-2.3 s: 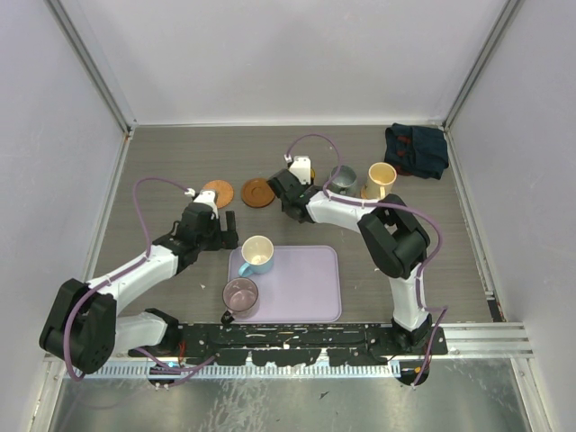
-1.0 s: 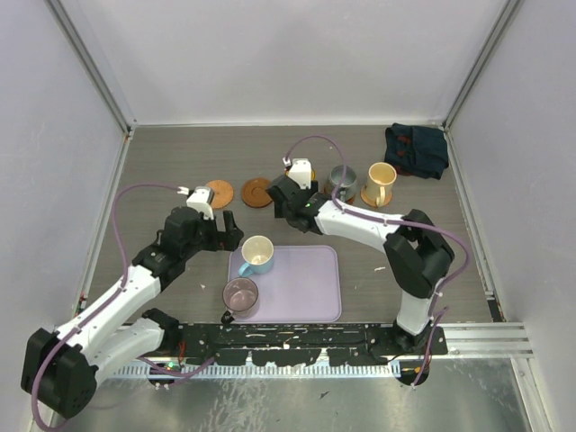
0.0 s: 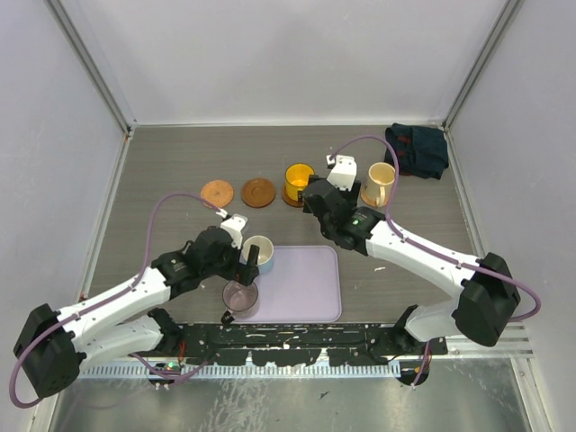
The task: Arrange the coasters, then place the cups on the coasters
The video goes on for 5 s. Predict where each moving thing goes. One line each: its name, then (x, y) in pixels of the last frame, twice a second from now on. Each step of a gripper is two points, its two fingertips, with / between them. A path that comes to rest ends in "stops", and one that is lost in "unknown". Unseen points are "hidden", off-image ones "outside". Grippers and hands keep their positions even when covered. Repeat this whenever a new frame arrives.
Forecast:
light blue mug with white interior: (257, 256) (257, 254) (255, 248) (260, 225) (263, 193) (259, 184) stops
robot's left gripper: (230, 259)/(258, 271) (236, 262)/(252, 270) (247, 267)/(250, 268) (245, 243)/(248, 245) (253, 212)/(256, 212) (253, 189)/(256, 190) (250, 196)/(253, 197) stops
robot's right gripper: (314, 196)/(340, 199) (312, 199)/(338, 202) (309, 200)/(335, 203) (313, 208)/(338, 210) (332, 206)/(357, 210) (337, 209)/(362, 213) (335, 212)/(360, 215) (333, 214)/(358, 216) (332, 215)/(357, 217) stops

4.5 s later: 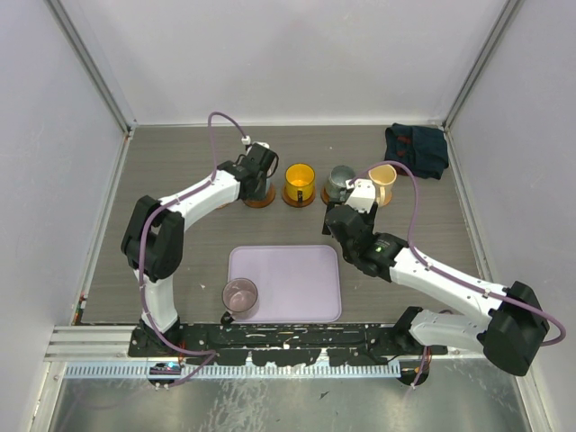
purple mug with black handle: (240, 298) (240, 298) (240, 298) (240, 298) (240, 298) (240, 298) (240, 298) (240, 298) (242, 296) (244, 290) (242, 281)
robot's left gripper: (253, 195)/(256, 196) (253, 195)/(257, 195) (246, 197)/(262, 198) (236, 196)/(257, 197) (223, 222)/(249, 225) (212, 270)/(238, 274) (207, 298)/(233, 303) (214, 311)/(237, 315) (220, 313)/(233, 315) (227, 308)/(237, 310) (236, 303)/(240, 304)
robot's right gripper: (331, 216)/(355, 218) (330, 217)/(354, 219) (329, 218)/(353, 220) (328, 218)/(351, 221) (326, 217)/(352, 219) (323, 218)/(348, 219) stops

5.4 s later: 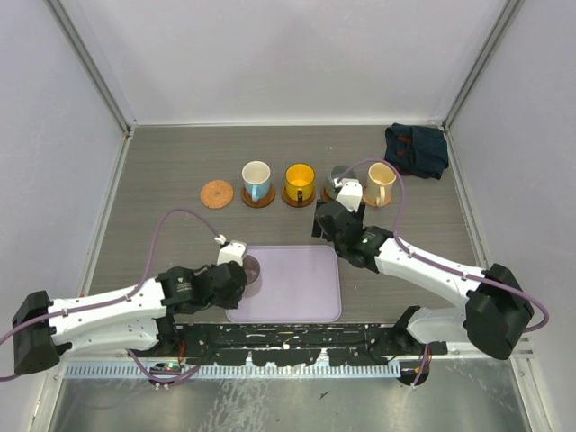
purple mug with black handle: (244, 275) (245, 253) (243, 228) (213, 202) (209, 193) (212, 187) stops
robot's left gripper: (235, 293)/(240, 294) (237, 270)/(242, 272) (235, 243)/(239, 245) (206, 220)/(211, 220) (205, 209)/(210, 209) (212, 198)/(216, 198) stops
robot's right gripper: (320, 221)/(344, 223) (322, 222)/(347, 224) (328, 226)/(348, 227) (336, 222)/(368, 227) (359, 216)/(392, 226) (365, 215)/(396, 226) (365, 215)/(397, 226) (363, 216)/(395, 226) stops

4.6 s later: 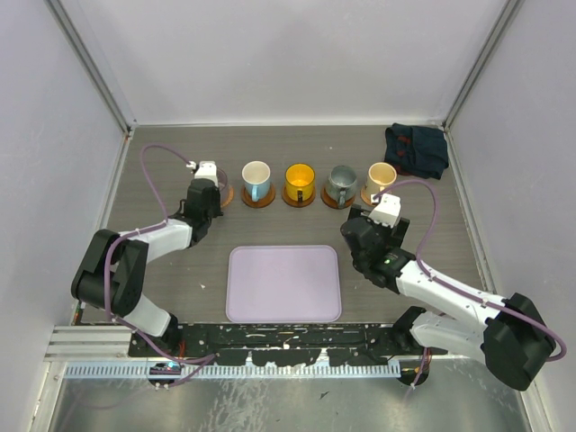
robot's left gripper: (210, 200)/(214, 200) (209, 199)/(213, 199) (209, 200)/(213, 200) (210, 198)/(214, 198) (210, 200)/(214, 200) (209, 197)/(216, 196) (205, 194)/(215, 193) (198, 193)/(210, 191) (161, 196)/(194, 187) (140, 219)/(173, 204) (135, 236)/(168, 220)
robot's right gripper: (360, 218)/(392, 228) (360, 218)/(391, 228) (358, 219)/(390, 228) (357, 220)/(388, 229) (357, 220)/(388, 229) (357, 220)/(388, 229) (357, 220)/(388, 229) (357, 220)/(389, 229) (399, 200)/(428, 220) (430, 202)/(454, 230) (443, 207)/(466, 237)

